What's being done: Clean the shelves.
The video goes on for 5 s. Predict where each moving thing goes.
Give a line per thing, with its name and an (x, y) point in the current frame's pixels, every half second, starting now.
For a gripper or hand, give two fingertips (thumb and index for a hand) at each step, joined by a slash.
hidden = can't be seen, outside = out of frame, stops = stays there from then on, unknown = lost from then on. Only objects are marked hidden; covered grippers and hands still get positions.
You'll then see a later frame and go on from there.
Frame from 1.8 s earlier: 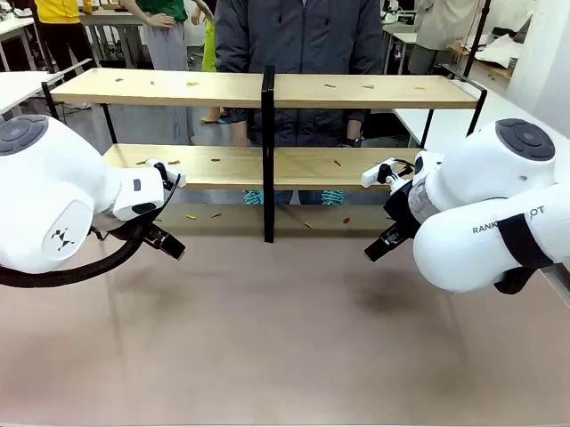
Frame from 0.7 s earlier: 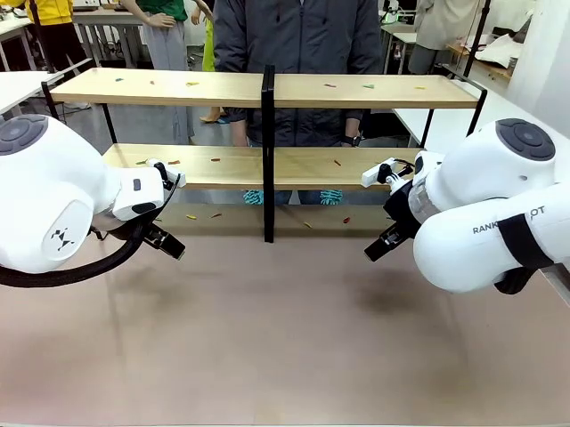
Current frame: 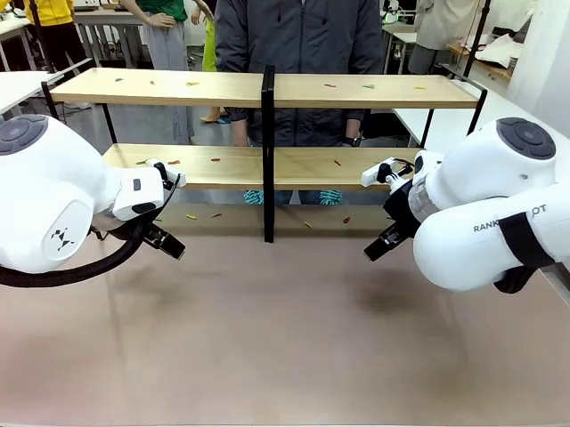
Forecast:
turquoise microfiber duster: (255, 189) (255, 189) (258, 187) (272, 171) (310, 83) (321, 14) hidden hidden (247, 2) (229, 8) (221, 12)
hand on the left: (251, 173)/(246, 182) (252, 173)/(246, 182) (254, 169)/(248, 179) (263, 155)/(259, 166) (296, 79)/(302, 90) (312, 7)/(324, 16) outside outside (251, 4)/(264, 1) (243, 12)/(261, 3) (240, 17)/(259, 6)
robot's left gripper: (181, 256)/(150, 237) (165, 165)/(130, 138) (83, 71)/(33, 30) (86, 49)/(31, 19) (109, 60)/(49, 51) (124, 86)/(63, 71) stops
robot's right gripper: (397, 236)/(367, 257) (450, 144)/(415, 169) (511, 104)/(472, 134) (511, 98)/(471, 129) (508, 98)/(467, 129) (505, 102)/(465, 132) (503, 103)/(464, 134) (500, 104)/(462, 135) (489, 97)/(442, 112) (481, 113)/(421, 108) (469, 106)/(409, 96)

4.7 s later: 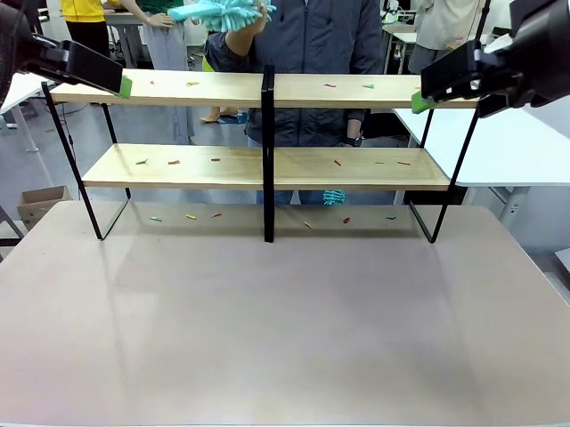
robot's left gripper: (126, 88)/(66, 72) (126, 88)/(66, 72) (126, 88)/(66, 72) (126, 88)/(66, 72) (126, 88)/(66, 72) (126, 88)/(66, 72) (126, 88)/(66, 72) (127, 89)/(67, 72) (102, 17)/(79, 33) (107, 17)/(84, 36) outside/(121, 17)
robot's right gripper: (477, 114)/(416, 105) (466, 107)/(407, 97) (465, 97)/(405, 88) (474, 78)/(410, 74) (478, 75)/(413, 76) (476, 80)/(412, 82) stops

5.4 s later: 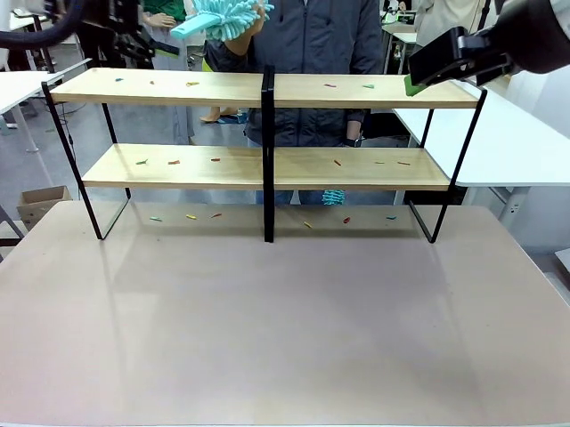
turquoise microfiber duster: (221, 18) (222, 21) (219, 19) (216, 16) (155, 9) hidden hidden hidden hidden (13, 22) (67, 80)
turquoise microfiber duster: (337, 189) (337, 189) (339, 189) (341, 189) (349, 190) (357, 193) (357, 193) (354, 192) (320, 165) (322, 77) (309, 26)
hand on the left: (240, 23)/(258, 8) (240, 25)/(258, 11) (246, 20)/(262, 7) (252, 13)/(268, 2) (259, 114)/(262, 116) (251, 192)/(245, 200) (254, 193)/(247, 201) (270, 184)/(264, 195) (294, 163)/(287, 173) (301, 84)/(296, 100) (298, 33)/(293, 49)
hand on the right: (342, 173)/(347, 182) (342, 173)/(347, 182) (344, 173)/(350, 183) (347, 174)/(352, 184) (356, 178)/(361, 188) (357, 188)/(366, 198) (356, 191)/(367, 202) (360, 189)/(368, 201) (338, 159)/(343, 171) (359, 161)/(364, 174) (369, 167)/(373, 179)
robot's left gripper: outside/(180, 49) outside/(200, 50) (207, 11)/(204, 43) (201, 23)/(200, 30) (169, 11)/(169, 19) outside outside outside outside outside outside

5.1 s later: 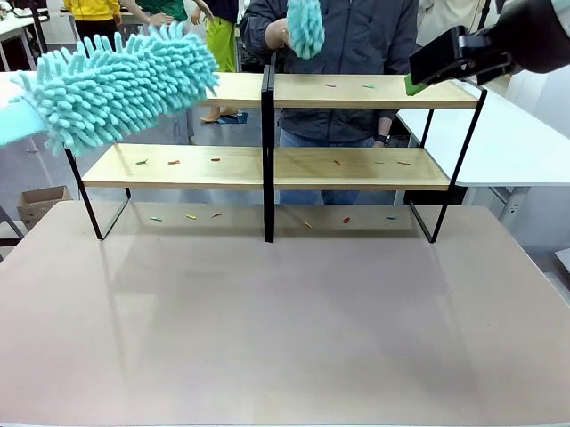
turquoise microfiber duster: (85, 100) (49, 73) (13, 111) (62, 274) (165, 264) (160, 265) (214, 286) (274, 276) (281, 249) (286, 237) (303, 236)
turquoise microfiber duster: (303, 23) (312, 52) (385, 55) (417, 62) (468, 98) (427, 21) (343, 127) hidden hidden hidden hidden
small red scrap: (330, 85) (330, 85) hidden hidden (415, 246) stops
small green scrap: (369, 86) (369, 86) hidden hidden hidden (419, 239) stops
hand on the left: (297, 28)/(291, 44) (321, 21)/(306, 34) (370, 32)/(362, 53) (398, 36)/(389, 58) (439, 37)/(426, 57) (395, 20)/(390, 38) (317, 116)/(313, 126) (258, 172)/(252, 182) (255, 194)/(248, 201) (260, 173)/(254, 183) (237, 137)/(228, 146)
hand on the right: (368, 167)/(372, 179) (367, 169)/(371, 181) (368, 169)/(372, 181) (367, 169)/(371, 181) (367, 169)/(371, 181) (369, 170)/(373, 181) (367, 169)/(371, 181) (359, 182)/(363, 193) (363, 197)/(368, 205) (362, 184)/(366, 195) (359, 172)/(363, 183)
robot's left gripper: outside outside outside outside (98, 299)/(94, 297) (97, 299)/(92, 297) (168, 320)/(162, 317) (244, 318)/(238, 316) (271, 289)/(264, 289) (277, 273)/(271, 273) (299, 273)/(293, 273)

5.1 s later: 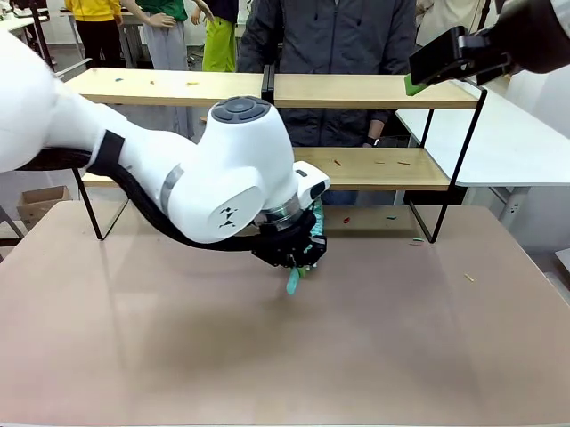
turquoise microfiber duster: (307, 237) (338, 235) (356, 237) (375, 239) (392, 244) (400, 263) (409, 282) (389, 289) (349, 288) (310, 286) hidden
turquoise microfiber duster: hidden (232, 105) (189, 126) (146, 148) (111, 165) hidden hidden hidden hidden hidden hidden
small green scrap: (419, 239) (419, 239) (419, 239) (419, 239) (423, 244) (443, 268) (463, 292) (471, 302) stops
small red scrap: (346, 220) hidden hidden hidden hidden hidden (427, 237) stops
small green scrap: (391, 218) (391, 218) hidden hidden hidden hidden (469, 304) stops
hand on the left: (232, 129)/(221, 138) (231, 68)/(218, 72) (209, 78)/(196, 83) (187, 88)/(174, 94) (174, 100)/(161, 107) (200, 122)/(189, 130) (226, 144)/(217, 153) (239, 161)/(231, 171) (243, 175)/(237, 184) (247, 189)/(242, 197) (265, 160)/(258, 169)
hand on the right: (358, 169)/(362, 181) (363, 172)/(368, 182) (363, 170)/(367, 181) (362, 169)/(367, 180) (360, 168)/(365, 179) (354, 170)/(358, 181) (347, 172)/(352, 183) (347, 177)/(351, 187) (351, 183)/(354, 193) (355, 190)/(357, 199) (363, 186)/(365, 195)
robot's left gripper: (305, 274)/(299, 274) (335, 274)/(329, 273) (360, 272)/(354, 271) (377, 267)/(371, 267) (375, 275)/(369, 274) (371, 285)/(366, 282) (359, 305)/(353, 302) (368, 298)/(363, 295) (311, 272)/(306, 270) (207, 303)/(205, 299) (184, 286)/(184, 283)

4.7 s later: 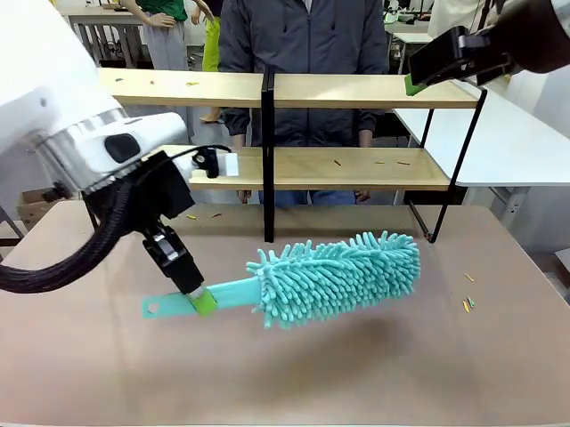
turquoise microfiber duster: (294, 286) hidden hidden hidden hidden hidden hidden (67, 32) (87, 34) (147, 16) (183, 61)
turquoise microfiber duster: hidden hidden (292, 120) (355, 129) (403, 133) (387, 131) (300, 159) hidden hidden (258, 180) (249, 169)
small olive scrap: (379, 163) (379, 163) (379, 163) (379, 163) hidden hidden (435, 218) stops
hand on the left: (248, 195)/(244, 203) (275, 136)/(268, 146) (302, 77)/(291, 89) (348, 91)/(340, 104) (377, 106)/(371, 122) (357, 115)/(351, 128) (289, 147)/(282, 159) (260, 185)/(253, 194) (259, 196)/(253, 204) (247, 144)/(239, 149) (249, 133)/(240, 139)
hand on the right: (356, 192)/(358, 201) (367, 182)/(370, 192) (378, 172)/(382, 182) (380, 169)/(384, 180) (381, 168)/(386, 180) (382, 170)/(386, 182) (372, 182)/(375, 191) (360, 194)/(364, 202) (360, 197)/(364, 206) (361, 182)/(362, 192) (362, 172)/(366, 182)
robot's left gripper: (211, 308)/(209, 305) (109, 232)/(110, 230) outside outside outside outside outside (66, 53)/(61, 59) (21, 56)/(18, 63) (125, 28)/(118, 32) (165, 72)/(158, 75)

